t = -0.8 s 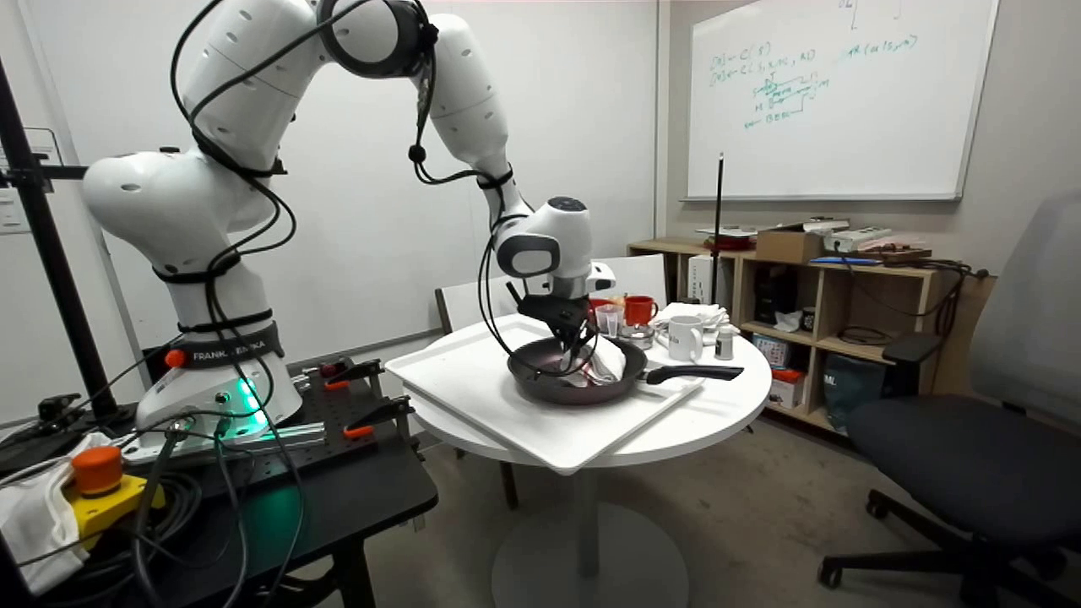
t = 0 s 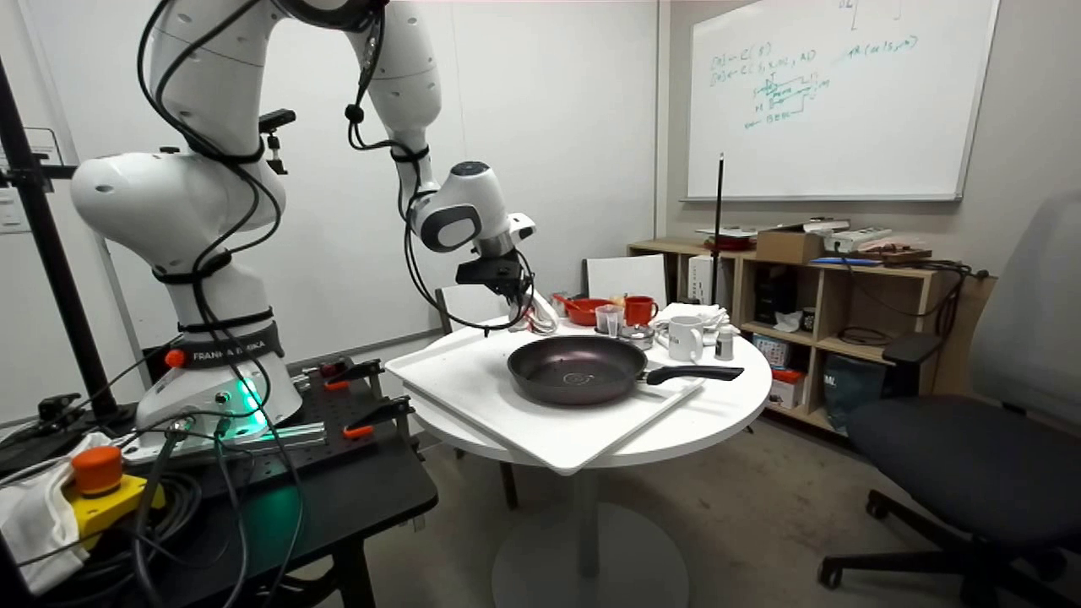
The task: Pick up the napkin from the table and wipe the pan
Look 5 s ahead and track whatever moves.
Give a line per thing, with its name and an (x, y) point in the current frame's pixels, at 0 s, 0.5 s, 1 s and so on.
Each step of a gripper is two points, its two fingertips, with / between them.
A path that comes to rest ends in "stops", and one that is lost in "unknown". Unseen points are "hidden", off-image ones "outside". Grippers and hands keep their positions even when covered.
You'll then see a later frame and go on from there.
white napkin with red stripes: (535, 316) (520, 323) (504, 330) (498, 348) (493, 358) stops
gripper: (520, 306)/(516, 306) (492, 305)/(488, 306) (489, 318)/(485, 319) (488, 341)/(484, 341) (478, 356)/(475, 356) (474, 355)/(471, 355) (477, 354)/(473, 354) (483, 353)/(467, 353) (490, 347)/(458, 348) (494, 333)/(462, 335) (501, 309)/(470, 312)

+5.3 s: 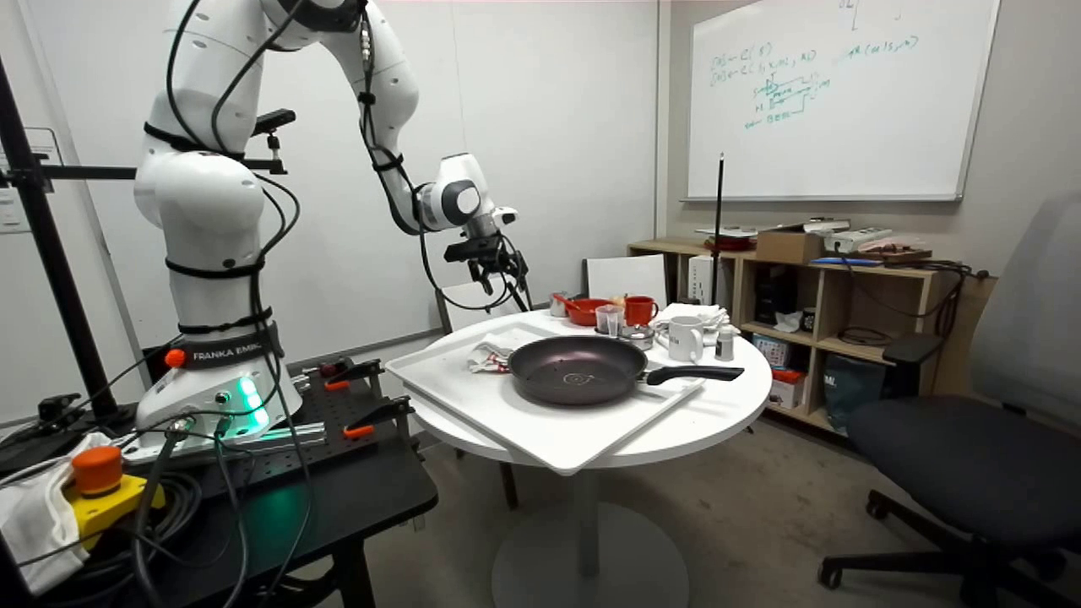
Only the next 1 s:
gripper: (521, 291)/(491, 294) (547, 271)/(521, 274) (560, 277)/(536, 279)

